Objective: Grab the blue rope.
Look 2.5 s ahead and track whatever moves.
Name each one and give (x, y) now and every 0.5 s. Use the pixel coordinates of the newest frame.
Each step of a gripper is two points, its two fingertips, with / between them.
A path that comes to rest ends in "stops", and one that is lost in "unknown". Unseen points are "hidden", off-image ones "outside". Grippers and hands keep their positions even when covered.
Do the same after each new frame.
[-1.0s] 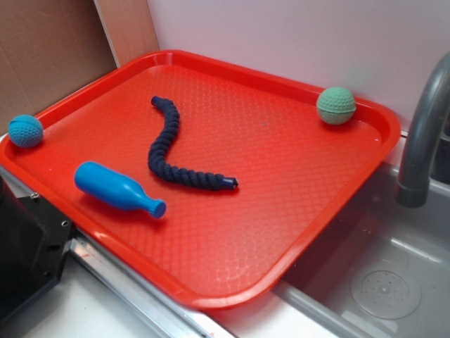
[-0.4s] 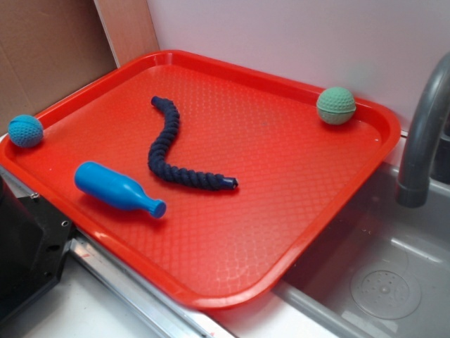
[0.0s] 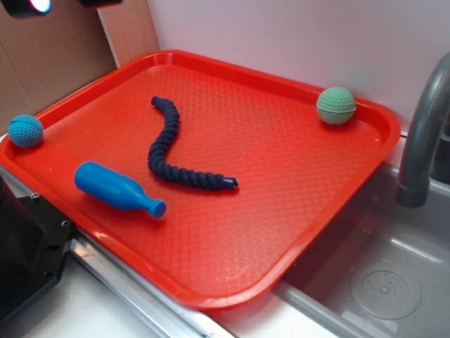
dark blue rope: (163, 158) (163, 158) (163, 158) (163, 158) (163, 158) (151, 149)
robot's right gripper: (51, 17)/(108, 8) (112, 61)/(167, 51) (141, 100)/(191, 95) (154, 129)/(201, 126) (164, 129)/(187, 127) (147, 74)/(167, 73)

